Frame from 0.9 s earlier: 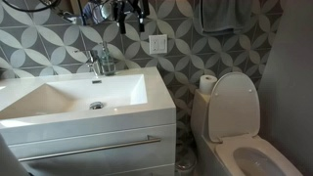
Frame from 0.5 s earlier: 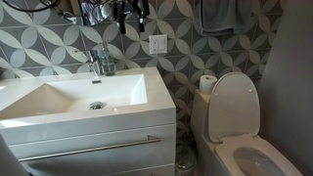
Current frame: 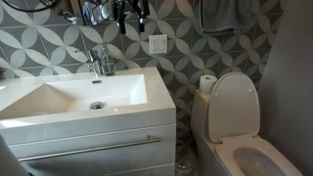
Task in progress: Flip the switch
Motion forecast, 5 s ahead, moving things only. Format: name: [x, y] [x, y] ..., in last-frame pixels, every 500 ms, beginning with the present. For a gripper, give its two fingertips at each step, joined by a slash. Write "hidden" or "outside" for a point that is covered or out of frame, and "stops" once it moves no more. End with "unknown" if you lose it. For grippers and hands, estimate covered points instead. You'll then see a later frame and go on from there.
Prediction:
gripper: [142, 32]/[125, 34] [145, 34]/[127, 35] [153, 40]/[136, 40] [163, 42]/[154, 42] [162, 42]/[161, 42] [163, 43]/[162, 43] [163, 43]/[162, 43] [167, 45]/[165, 45] [163, 27]/[150, 27] [155, 13]/[138, 15] unknown

